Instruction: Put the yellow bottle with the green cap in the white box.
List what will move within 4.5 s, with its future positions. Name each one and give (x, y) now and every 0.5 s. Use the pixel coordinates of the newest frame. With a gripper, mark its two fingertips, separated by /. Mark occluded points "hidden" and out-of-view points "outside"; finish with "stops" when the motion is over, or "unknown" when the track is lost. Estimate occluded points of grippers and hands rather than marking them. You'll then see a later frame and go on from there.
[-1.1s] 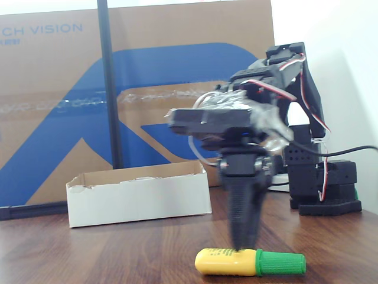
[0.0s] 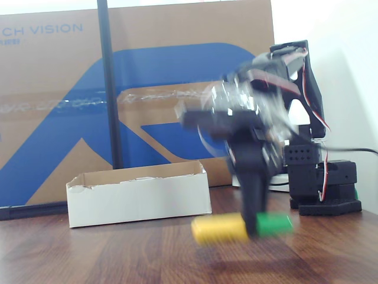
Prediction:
yellow bottle with green cap: (242, 227) (204, 178) (167, 130) (156, 131) (152, 144) hidden hidden hidden hidden hidden
black robot gripper: (252, 235)/(257, 228) (206, 182)/(216, 183) (161, 128)/(174, 138) (147, 126)/(160, 138) (142, 137)/(154, 150) (162, 133)/(170, 143) (182, 129)/(186, 136) (200, 139)/(202, 144) (215, 168)/(218, 172) (231, 198)/(234, 201)

